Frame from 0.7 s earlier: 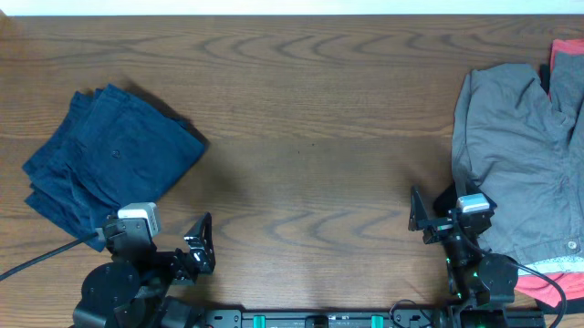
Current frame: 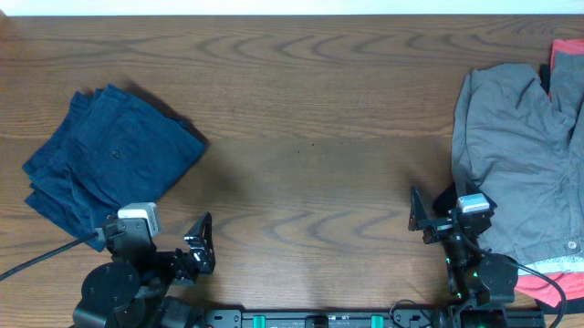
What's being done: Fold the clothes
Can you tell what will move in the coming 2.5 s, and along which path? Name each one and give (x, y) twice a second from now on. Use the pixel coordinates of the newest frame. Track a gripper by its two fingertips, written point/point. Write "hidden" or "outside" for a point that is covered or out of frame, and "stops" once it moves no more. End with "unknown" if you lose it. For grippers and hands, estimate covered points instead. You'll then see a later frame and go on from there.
robot's left gripper: (157, 218)/(208, 216) (135, 231)/(186, 218) (141, 200)/(185, 185) (141, 193)/(185, 179) stops

